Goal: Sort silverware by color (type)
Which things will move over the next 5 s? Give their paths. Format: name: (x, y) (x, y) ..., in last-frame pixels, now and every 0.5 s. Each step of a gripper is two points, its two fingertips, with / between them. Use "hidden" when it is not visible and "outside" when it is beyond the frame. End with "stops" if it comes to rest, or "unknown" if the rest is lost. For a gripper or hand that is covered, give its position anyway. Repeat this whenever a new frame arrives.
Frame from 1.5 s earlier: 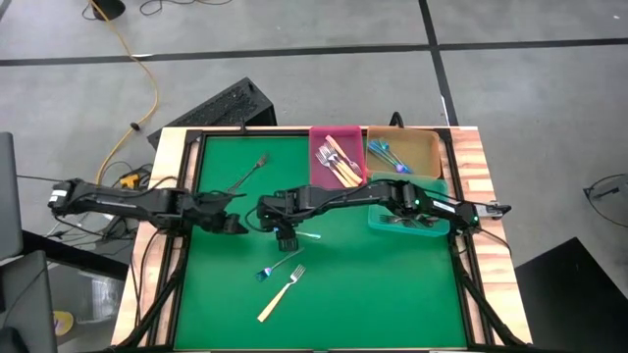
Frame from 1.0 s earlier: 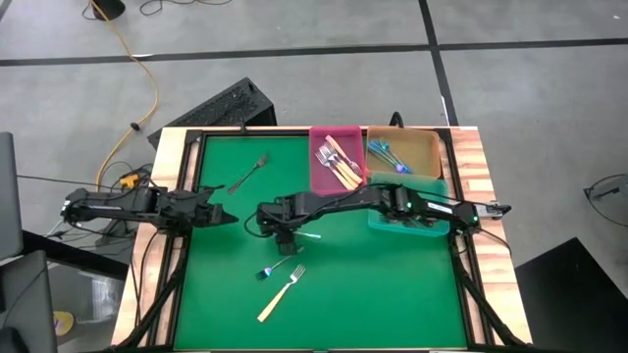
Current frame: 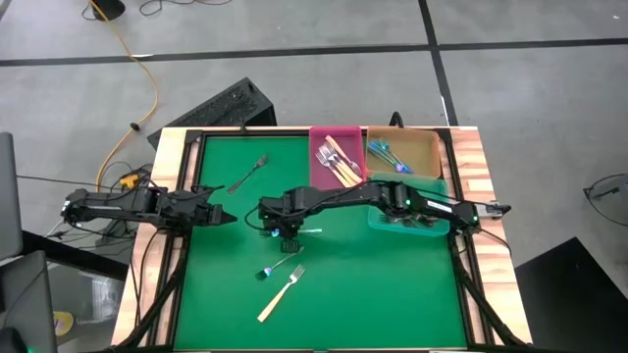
iridescent blue fork: (296, 231) (301, 219) (306, 207) (310, 194) (321, 169) (332, 144) (350, 125) (375, 110) (386, 121) (395, 138) (401, 153)
robot's left gripper: (232, 220)/(237, 220) (232, 216)/(237, 216) (232, 215)/(238, 214) (232, 213)/(238, 212) (231, 212)/(237, 211) (230, 211)/(236, 210) stops
robot's right gripper: (290, 232)/(290, 230) (296, 226)/(296, 225) (295, 212)/(295, 211) (299, 195)/(299, 194) (305, 171)/(305, 170) (319, 145)/(320, 144) (342, 125)/(342, 124) (367, 112)/(368, 111) (388, 116)/(389, 116) (398, 144)/(398, 143) (396, 147)/(396, 147)

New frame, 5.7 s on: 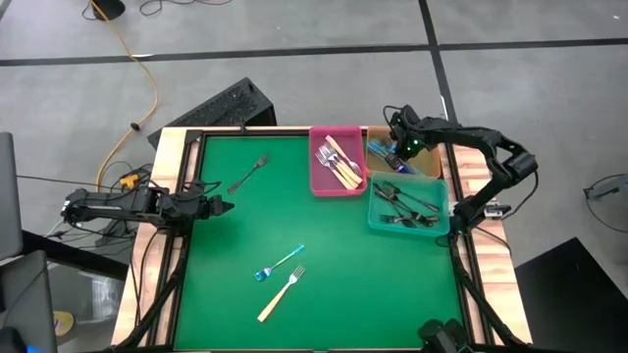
robot's right gripper: (398, 155)/(399, 154) (398, 154)/(399, 153) (398, 154)/(400, 153) (398, 154)/(400, 152) (398, 155)/(400, 153) (397, 156)/(400, 154) (395, 157)/(400, 154) (390, 149)/(395, 147) (380, 132)/(385, 129) (355, 145)/(357, 141) (335, 190)/(335, 184)

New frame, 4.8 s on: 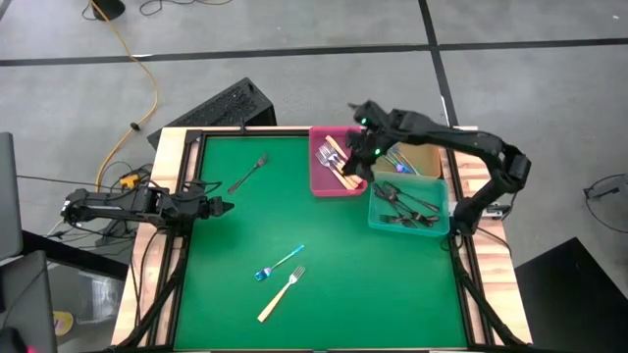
black fork: (247, 174) (247, 174) (247, 174) (247, 174) (247, 174) (248, 175) (250, 177) (261, 175) (270, 171) (280, 169) (290, 166)
robot's left gripper: (227, 206)/(234, 206) (226, 206)/(233, 206) (241, 198)/(244, 196) (244, 181)/(253, 185) (244, 170)/(253, 177) (244, 178)/(251, 186) (247, 183)/(247, 183) (257, 178)/(257, 178) (273, 181)/(273, 181) (275, 182)/(275, 182) (291, 168)/(291, 169)
robot's right gripper: (343, 171)/(343, 167) (326, 209)/(324, 202) (317, 213)/(316, 205) (316, 199)/(316, 191) (316, 197)/(317, 190) (316, 197)/(317, 190) (316, 197)/(317, 190) (316, 196)/(317, 190) (312, 189)/(313, 182) (305, 187)/(307, 175) (295, 179)/(298, 163)

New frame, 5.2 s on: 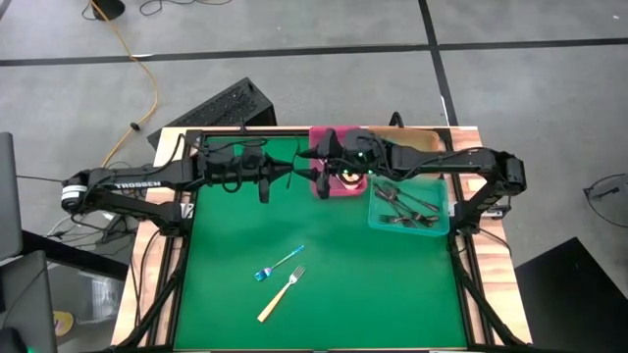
black fork: (293, 165) (296, 162) (296, 162) (306, 152) (315, 142) (325, 132) (359, 147) (386, 173) (397, 193) (402, 202) (403, 205)
robot's left gripper: (293, 167)/(293, 167) (297, 168)/(297, 168) (297, 168)/(297, 168) (297, 169)/(297, 170) (293, 171)/(295, 177) (278, 150)/(284, 160) (269, 153)/(275, 162) (262, 150)/(268, 159) stops
robot's right gripper: (293, 174)/(297, 158) (292, 167)/(295, 153) (292, 163)/(293, 157) (292, 164)/(292, 163) (294, 156)/(294, 155) (311, 133)/(311, 132) (346, 143)/(346, 143) (387, 154)/(387, 153) (400, 186)/(400, 185) (409, 199)/(410, 198) (414, 199)/(414, 199)

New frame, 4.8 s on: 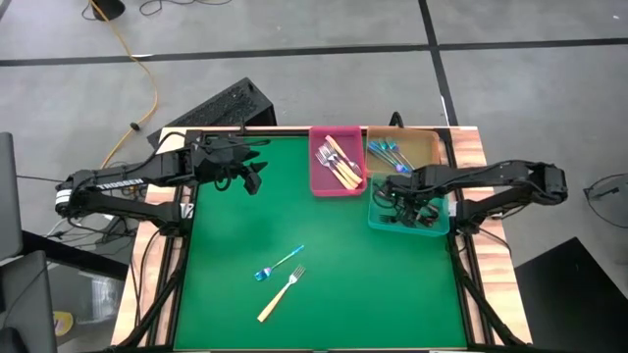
robot's left gripper: (260, 155)/(267, 163) (261, 153)/(268, 161) (262, 153)/(268, 161) (261, 152)/(268, 160) (264, 157)/(270, 166) (265, 160)/(271, 169) (269, 170)/(273, 178) (271, 212)/(273, 220) (267, 256)/(270, 264) (249, 284)/(254, 293) (259, 299)/(266, 308)
robot's right gripper: (414, 200)/(414, 199) (413, 205)/(414, 204) (408, 210)/(408, 210) (406, 210)/(408, 207) (406, 211)/(408, 207) (402, 215)/(407, 206) (382, 204)/(386, 194) (367, 203)/(370, 192) (360, 221)/(362, 210) (349, 236)/(352, 226) (349, 253)/(351, 242)

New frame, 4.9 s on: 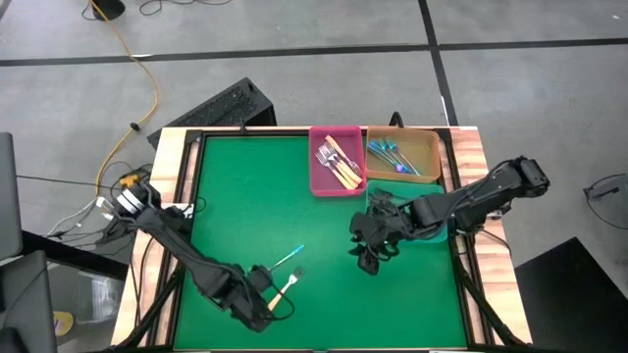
wooden-handled fork: (281, 293) (281, 293) (281, 293) (281, 293) (281, 296) (284, 299) (290, 294) (302, 280) (314, 266) (322, 256) (324, 255)
robot's left gripper: (256, 297)/(262, 306) (267, 307)/(275, 316) (263, 305)/(270, 314) (262, 307)/(268, 316) (259, 312)/(265, 320) (260, 314)/(262, 317) (265, 303)/(267, 307) (275, 281)/(276, 284) (289, 263)/(290, 267) (299, 261)/(299, 264) (300, 256)/(301, 259)
robot's right gripper: (348, 252)/(351, 241) (350, 256)/(352, 244) (354, 264)/(354, 251) (353, 264)/(354, 251) (353, 263)/(354, 251) (353, 263)/(354, 251) (345, 267)/(345, 254) (341, 266)/(339, 253) (346, 258)/(345, 245) (345, 260)/(342, 248) (349, 263)/(346, 247)

